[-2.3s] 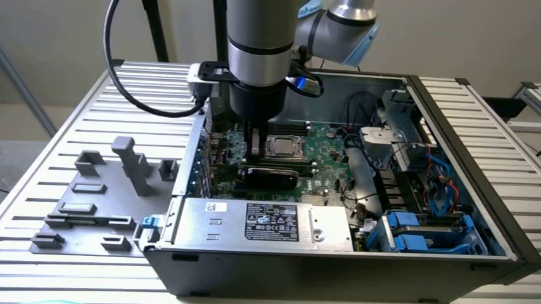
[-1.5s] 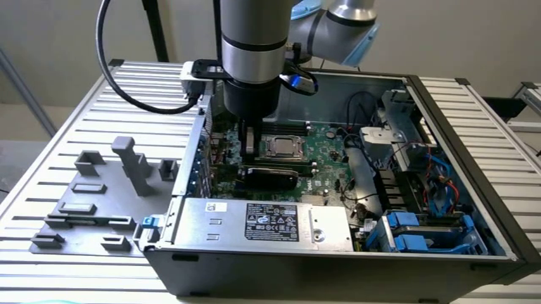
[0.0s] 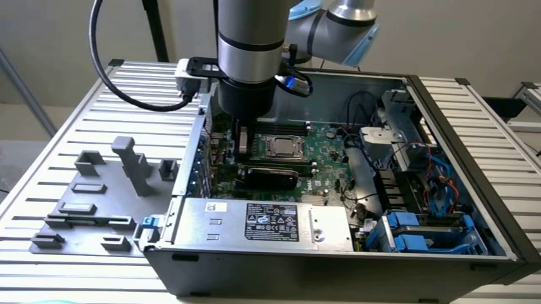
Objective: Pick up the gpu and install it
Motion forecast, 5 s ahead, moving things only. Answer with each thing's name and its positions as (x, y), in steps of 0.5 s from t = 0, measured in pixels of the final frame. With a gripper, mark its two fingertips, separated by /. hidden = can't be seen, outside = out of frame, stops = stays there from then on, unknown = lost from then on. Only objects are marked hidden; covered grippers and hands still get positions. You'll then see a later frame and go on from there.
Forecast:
gripper: (238, 161)/(238, 161) (233, 160)/(233, 161) (228, 160)/(228, 160) (224, 160)/(224, 160) (221, 160)/(221, 160) (218, 159)/(218, 159) stops

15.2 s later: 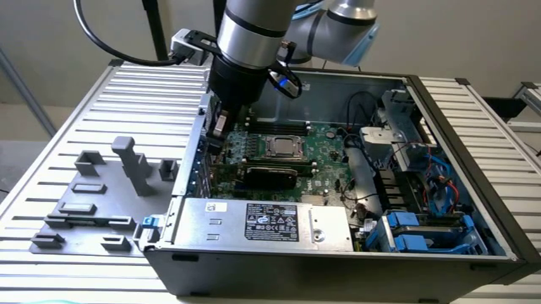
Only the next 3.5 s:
gripper: (216, 152)/(216, 152) (227, 151)/(227, 152) (239, 152)/(239, 152) (243, 152)/(243, 152) (247, 152)/(247, 153) (254, 154)/(254, 154) (260, 154)/(260, 154) (263, 153)/(263, 154)

